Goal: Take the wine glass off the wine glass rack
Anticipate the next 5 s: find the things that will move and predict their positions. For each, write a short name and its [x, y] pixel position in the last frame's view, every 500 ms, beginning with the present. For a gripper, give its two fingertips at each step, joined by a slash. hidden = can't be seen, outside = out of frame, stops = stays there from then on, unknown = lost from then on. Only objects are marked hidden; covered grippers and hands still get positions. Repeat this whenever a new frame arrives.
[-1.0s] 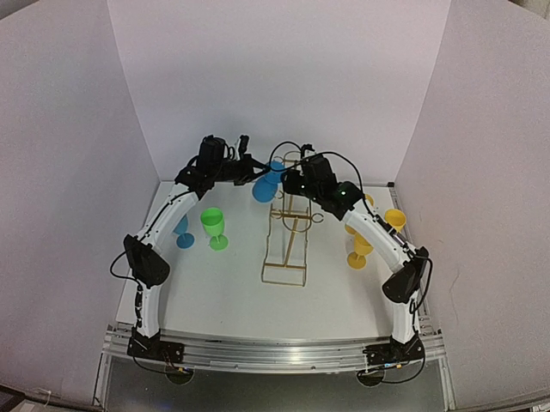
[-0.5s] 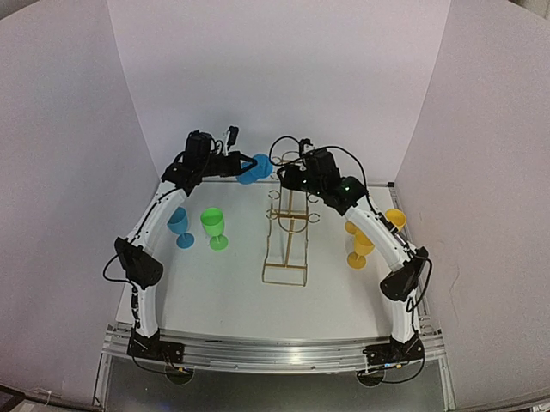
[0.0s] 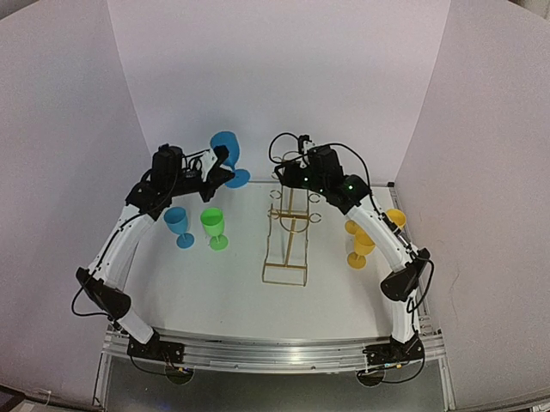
blue plastic wine glass: [228, 155] [228, 183] [229, 210] [227, 227] [220, 234] [214, 242] [209, 248] [193, 254] [181, 257] [185, 254] [187, 253]
left gripper: [234, 173]/[234, 177] [227, 203]/[227, 206] [221, 232]/[221, 235] [216, 242]/[215, 246] [212, 236]/[211, 240] [208, 229]/[207, 233] [205, 234]/[202, 240] [190, 238]/[185, 247] [176, 240]/[172, 251] [181, 240]/[177, 250] [185, 242]/[182, 249]
right gripper: [275, 169]/[278, 176] [261, 185]/[266, 193] [248, 200]/[253, 211] [237, 214]/[242, 225] [228, 227]/[232, 239] [219, 239]/[222, 253] [213, 247]/[216, 261] [208, 247]/[213, 264] [212, 237]/[219, 260] [221, 229]/[229, 254] [224, 229]/[231, 254]

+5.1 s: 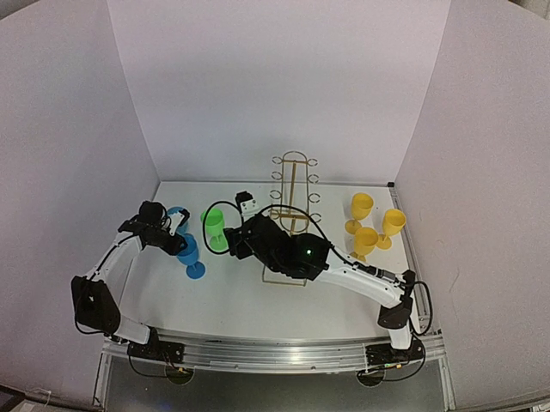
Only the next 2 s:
left gripper: [186, 242]/[183, 249] [185, 222]/[178, 233] [153, 213]/[152, 235] [153, 238]/[155, 259] [159, 250]/[159, 272]
right gripper: [224, 229]/[231, 254] [262, 191]/[268, 215] [371, 186]/[370, 209] [393, 242]/[390, 262] [385, 265]/[384, 288]

